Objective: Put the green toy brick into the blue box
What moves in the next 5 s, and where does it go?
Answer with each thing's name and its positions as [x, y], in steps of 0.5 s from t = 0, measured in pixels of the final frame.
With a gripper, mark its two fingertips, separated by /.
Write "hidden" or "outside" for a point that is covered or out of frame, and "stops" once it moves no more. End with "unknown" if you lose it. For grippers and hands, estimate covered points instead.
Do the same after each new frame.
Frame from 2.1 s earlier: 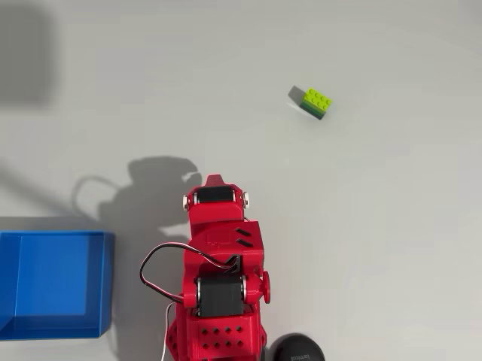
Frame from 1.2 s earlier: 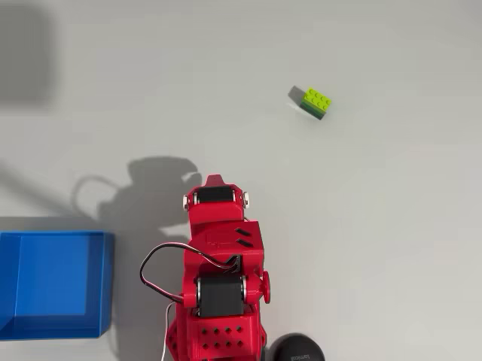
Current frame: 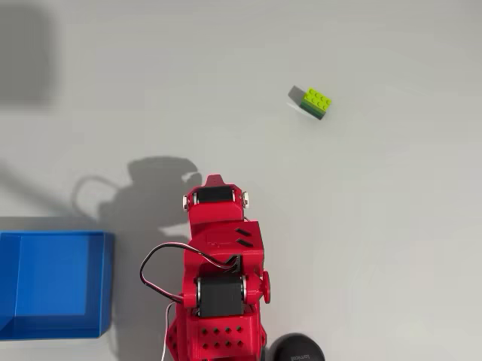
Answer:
red robot gripper: [215, 177]/[215, 187] [215, 177]/[215, 187] [215, 177]/[215, 187] [215, 175]/[215, 185] [215, 159]/[216, 170] [223, 136]/[223, 165] [260, 107]/[254, 154] [302, 92]/[288, 140] [325, 86]/[309, 126] [325, 86]/[311, 122] [320, 88]/[309, 119]

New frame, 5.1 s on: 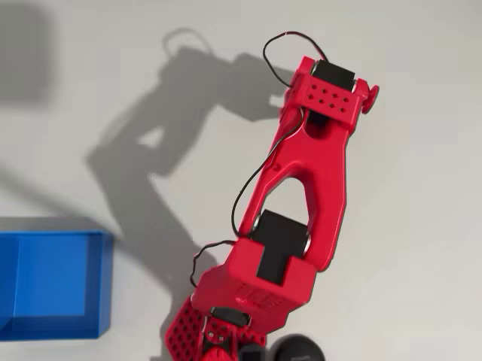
green toy brick: hidden hidden hidden hidden hidden hidden hidden hidden [55, 264] [53, 267] [67, 262]
red robot gripper: [319, 89]/[309, 119] [320, 93]/[311, 115] [310, 95]/[303, 114] [283, 97]/[279, 116] [229, 113]/[229, 131] [133, 150]/[142, 166] [70, 186]/[86, 200] [58, 217]/[77, 230] [46, 249]/[68, 261] [39, 265]/[63, 276] [33, 265]/[64, 279]

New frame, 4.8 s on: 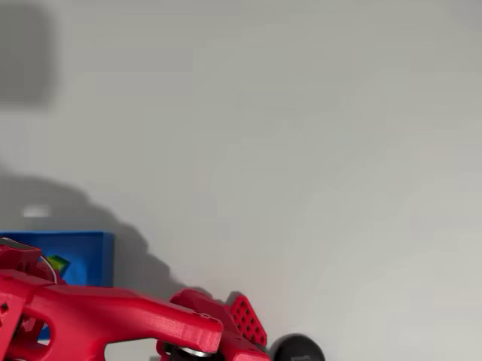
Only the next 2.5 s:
green toy brick: [53, 269] [87, 253] stops
red robot gripper: [39, 267]/[63, 278] [23, 263]/[65, 281] [81, 207]/[108, 225] [138, 151]/[151, 168] [183, 133]/[186, 148] [203, 164]/[205, 176]

